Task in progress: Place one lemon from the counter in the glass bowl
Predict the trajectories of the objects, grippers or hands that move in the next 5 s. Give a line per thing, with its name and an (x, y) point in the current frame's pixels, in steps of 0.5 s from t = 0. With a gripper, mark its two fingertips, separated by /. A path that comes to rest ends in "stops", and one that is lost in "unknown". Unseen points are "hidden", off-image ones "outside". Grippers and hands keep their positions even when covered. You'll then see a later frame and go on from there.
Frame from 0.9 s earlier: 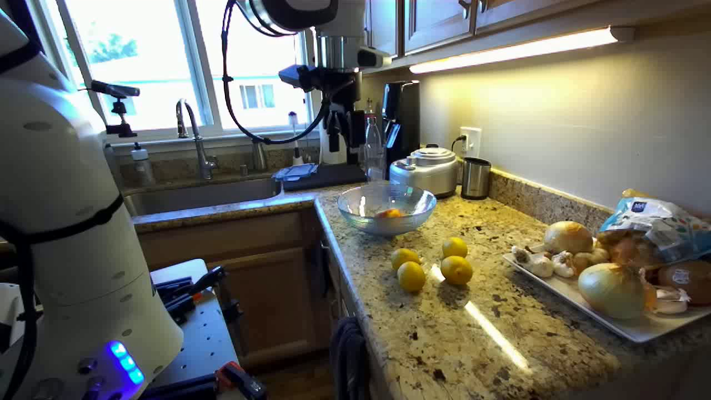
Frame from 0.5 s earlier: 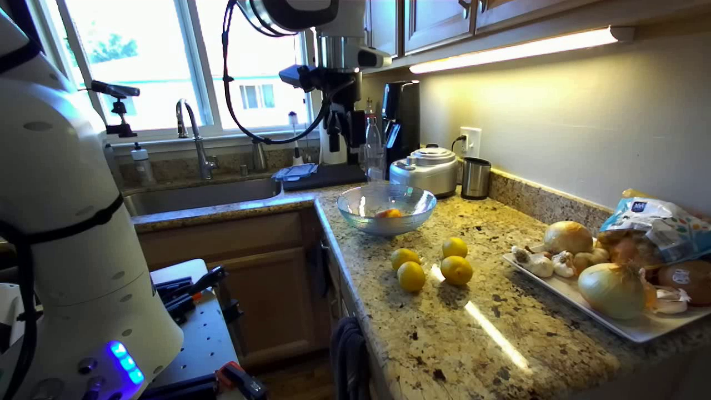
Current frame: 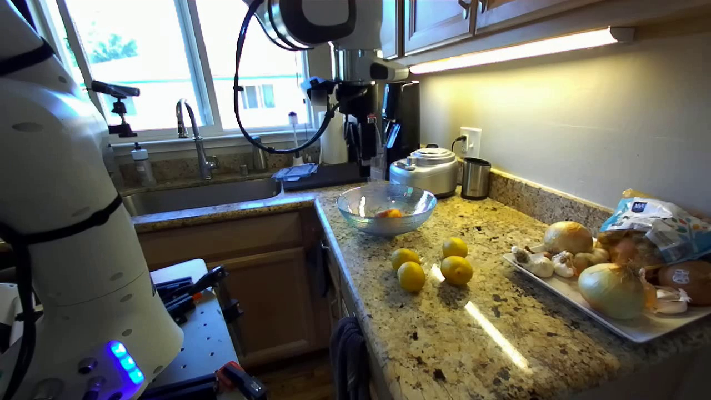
black robot gripper: (366, 176)/(352, 162) (386, 210)/(384, 197) (395, 231)/(403, 217) (402, 252)/(420, 236) (406, 270)/(434, 253) (401, 279)/(434, 265) (401, 287)/(433, 274) (403, 294)/(431, 283) (405, 294)/(430, 284) (402, 288)/(434, 274) (400, 286)/(432, 271)

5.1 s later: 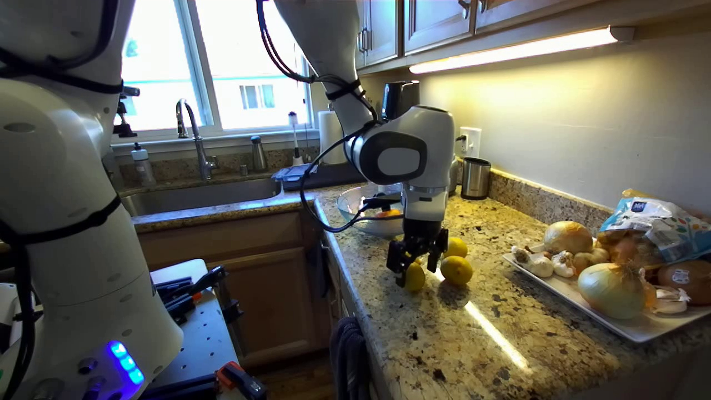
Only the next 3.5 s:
yellow lemon: (411, 277) (414, 276) (417, 251) (421, 221) (424, 190) (399, 182) (381, 185) (384, 203)
black robot gripper: (400, 286)/(432, 271) (404, 286)/(428, 275) (408, 263)/(428, 252) (413, 232)/(429, 222) (418, 202)/(430, 192) (395, 192)/(402, 183) (379, 194)/(382, 185) (378, 199)/(376, 188)

